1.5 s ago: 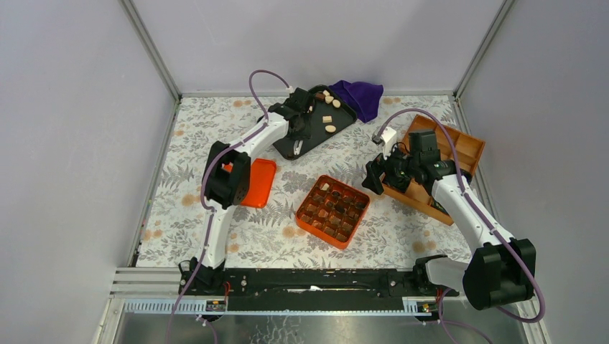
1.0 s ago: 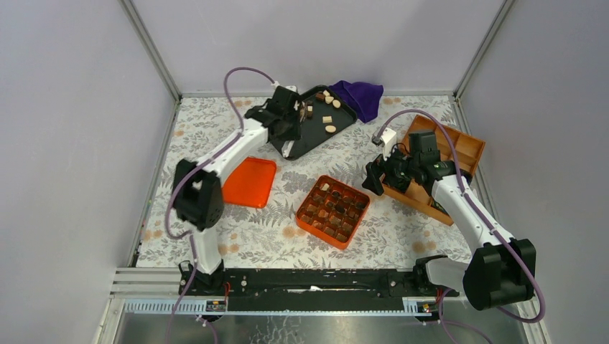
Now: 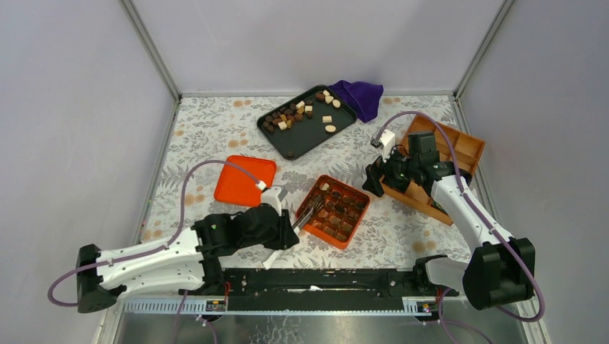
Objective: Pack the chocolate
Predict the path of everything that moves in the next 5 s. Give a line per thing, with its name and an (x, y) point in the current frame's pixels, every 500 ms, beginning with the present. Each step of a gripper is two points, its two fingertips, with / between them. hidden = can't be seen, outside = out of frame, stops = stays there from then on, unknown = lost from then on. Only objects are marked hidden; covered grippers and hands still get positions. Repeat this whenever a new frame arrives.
metal tongs with white handle: (294, 230) (292, 228) (291, 227) (290, 209) (292, 184) (298, 153) (303, 126) (303, 126) (304, 124) (304, 123) (294, 155)
robot's left gripper: (293, 238)/(298, 239) (289, 234)/(295, 235) (288, 235)/(295, 236) (289, 230)/(297, 231) (282, 183)/(288, 182) (295, 141)/(301, 140) (294, 131)/(301, 131) (292, 134)/(299, 134) (292, 130)/(300, 130) (293, 130)/(299, 130) (288, 134)/(294, 134)

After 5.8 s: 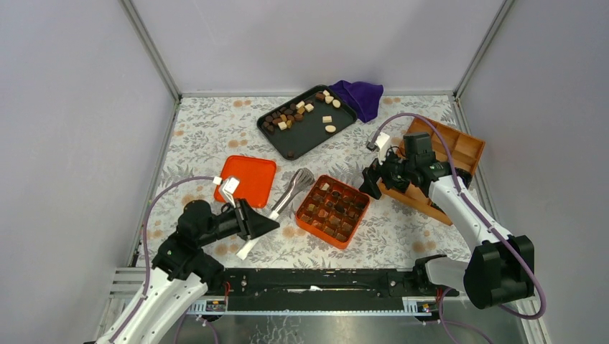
metal tongs with white handle: (276, 213) (290, 222) (303, 231) (303, 233) (303, 233) (303, 233) (304, 234) (306, 231) (302, 207) (292, 148) (289, 125)
robot's left gripper: (277, 224)/(280, 224) (281, 233)/(285, 233) (302, 242)/(309, 244) (296, 238)/(304, 240) (297, 238)/(304, 241) (297, 238)/(304, 241) (296, 239)/(305, 242) (300, 236)/(309, 240) (299, 213)/(308, 214) (287, 152)/(295, 152) (283, 131)/(291, 131)

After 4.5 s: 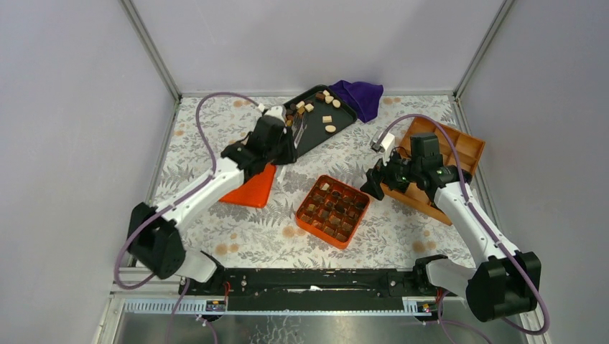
metal tongs with white handle: (292, 148) (289, 125) (286, 119) (285, 120) (285, 120) (287, 121) (288, 121) (286, 110) (281, 140) (276, 176) (274, 198)
robot's left gripper: (287, 153)/(295, 153) (283, 131)/(291, 132) (276, 120)/(283, 121) (274, 123)/(279, 124) (276, 122)/(283, 124) (278, 122)/(285, 123) (280, 124)/(286, 124) (279, 111)/(285, 111) (281, 152)/(286, 152) (278, 198)/(282, 198) (275, 206)/(279, 206)
robot's right gripper: (361, 188)/(374, 168) (361, 188)/(374, 168) (361, 189)/(373, 169) (360, 190)/(373, 170) (360, 190)/(373, 170) (361, 192)/(373, 172) (361, 192)/(373, 172) (360, 191)/(371, 171) (357, 204)/(362, 184) (350, 200)/(355, 186) (351, 191)/(353, 186)

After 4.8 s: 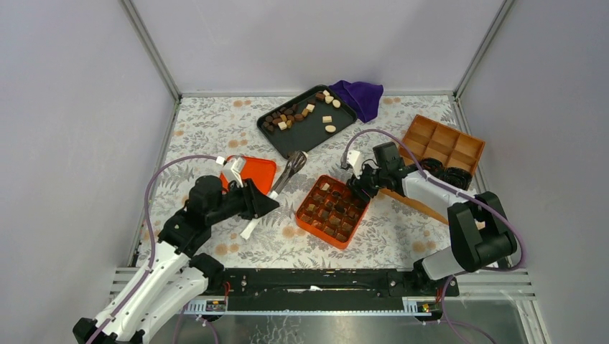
metal tongs with white handle: (273, 195) (275, 202) (280, 209) (292, 216) (299, 225) (299, 229) (300, 231) (302, 231) (303, 231) (299, 213) (280, 152)
orange compartment chocolate box: (333, 211) (336, 202) (339, 192) (341, 187) (337, 196) (334, 202) stops
dark brown chocolate: (336, 196) (339, 184) (342, 172) (345, 167) (341, 178) (339, 186) stops
robot's left gripper: (275, 203)/(280, 204) (277, 213)/(281, 213) (279, 217)/(283, 218) (294, 225)/(297, 228) (296, 231)/(300, 234) (294, 236)/(299, 238) (297, 237)/(302, 240) (300, 238)/(305, 241) (300, 238)/(306, 241) (300, 226)/(306, 228) (279, 158)/(285, 158)
robot's right gripper: (352, 196)/(357, 184) (352, 187)/(352, 187) (359, 164)/(359, 164) (363, 163)/(363, 163) (357, 176)/(357, 176) (352, 182)/(355, 179) (349, 186)/(356, 176) (350, 185)/(359, 173) (350, 185)/(359, 172) (352, 179)/(361, 166) (355, 165)/(365, 151)

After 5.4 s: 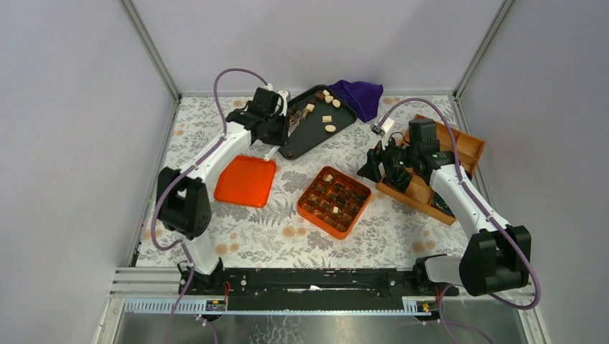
metal tongs with white handle: (286, 134) (292, 126) (293, 123) (293, 119) (289, 112) (288, 120) (293, 176) (304, 228) (312, 239) (316, 239) (315, 232)
robot's left gripper: (279, 141)/(285, 142) (283, 130)/(290, 131) (282, 124)/(290, 125) (282, 126)/(289, 127) (284, 124)/(290, 125) (281, 121)/(287, 121) (293, 180)/(298, 180) (303, 238)/(307, 239) (311, 245)/(316, 246) (314, 244)/(320, 246) (316, 244)/(322, 246)

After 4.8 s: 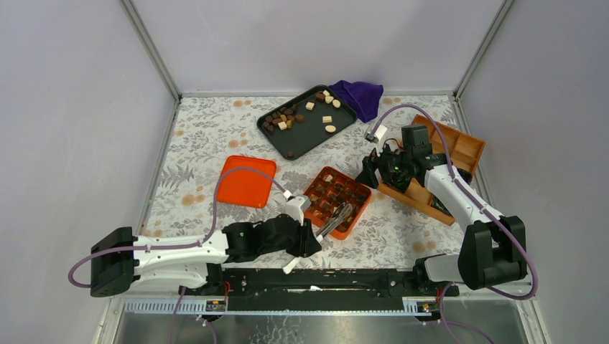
metal tongs with white handle: (318, 239) (311, 223) (304, 208) (297, 192) (280, 151) (278, 139) (279, 135) (281, 132) (281, 133) (281, 133) (276, 139)
robot's left gripper: (315, 245)/(321, 247) (317, 243)/(324, 245) (317, 235)/(324, 238) (294, 199)/(302, 200) (274, 153)/(281, 152) (271, 145)/(279, 145) (271, 138)/(279, 138) (271, 137)/(279, 138) (272, 140)/(278, 140) (273, 140)/(279, 140) (273, 146)/(279, 145)

